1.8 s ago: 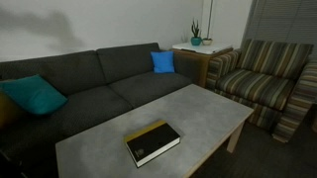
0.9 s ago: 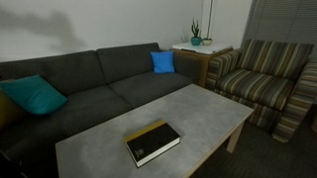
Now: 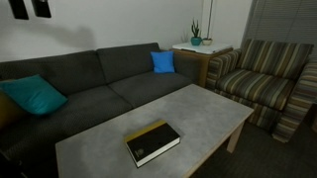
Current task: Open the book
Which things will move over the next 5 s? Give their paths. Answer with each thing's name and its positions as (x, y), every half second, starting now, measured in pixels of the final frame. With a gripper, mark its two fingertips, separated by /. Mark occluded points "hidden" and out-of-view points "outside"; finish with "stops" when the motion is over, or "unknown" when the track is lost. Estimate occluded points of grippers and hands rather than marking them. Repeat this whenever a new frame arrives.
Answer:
gripper: (47, 16)/(26, 18) (53, 16)/(31, 21) (104, 43)/(80, 45) (130, 64)/(106, 61) (136, 66)/(111, 64) (160, 86)/(135, 85) (169, 101)/(145, 99) (170, 127)/(146, 119) (177, 144)/(157, 134) (175, 146)/(156, 135) (176, 148)/(158, 138)

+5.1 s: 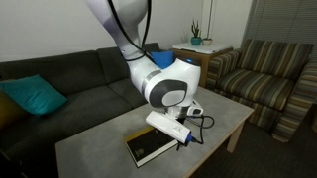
gripper: (178, 148)/(160, 138) (179, 148)/(161, 138) (184, 154)/(167, 144) (191, 152)/(175, 142) (191, 150)/(178, 142) (182, 145)/(179, 143) (174, 144)/(174, 144) (172, 144)/(172, 144) (170, 142)/(170, 142) (169, 142)/(169, 142) (166, 145)/(166, 144)

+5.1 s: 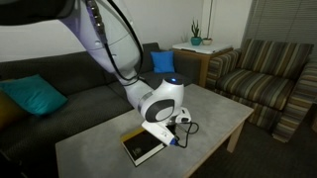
gripper: (166, 145)/(166, 145) (163, 144)/(163, 144) (162, 143)/(162, 143) (158, 146)/(158, 146) (157, 146)/(157, 146) (157, 147)/(157, 147) (161, 146)/(161, 146) (161, 150)/(161, 150) (157, 146)/(156, 146) (155, 145)/(150, 142) (153, 143)/(152, 143)

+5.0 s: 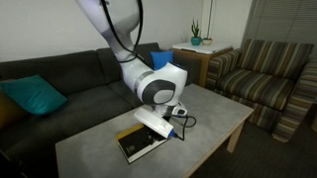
gripper: (153, 143)/(152, 143) (145, 152)/(145, 152) (147, 161)/(147, 161) (148, 161)/(148, 161) (148, 159)/(148, 159) (147, 155)/(147, 155) (147, 150)/(147, 150) (147, 149)/(147, 148) (149, 143)/(149, 143) (149, 136)/(149, 136) (146, 133)/(146, 133)

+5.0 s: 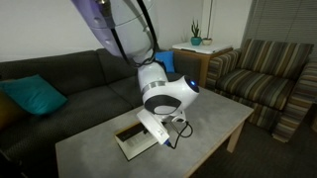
black and yellow hardcover book: (142, 138) (141, 137) (141, 136) (140, 134) (139, 132) (138, 131) stops
gripper: (146, 133)/(146, 133) (146, 128)/(146, 128) (145, 122)/(145, 122) (135, 116)/(134, 116) (128, 112)/(128, 112) (124, 109)/(124, 109) (127, 114)/(127, 113) (124, 115)/(124, 115) (136, 116)/(136, 116) (147, 114)/(147, 114) (145, 112)/(142, 112)

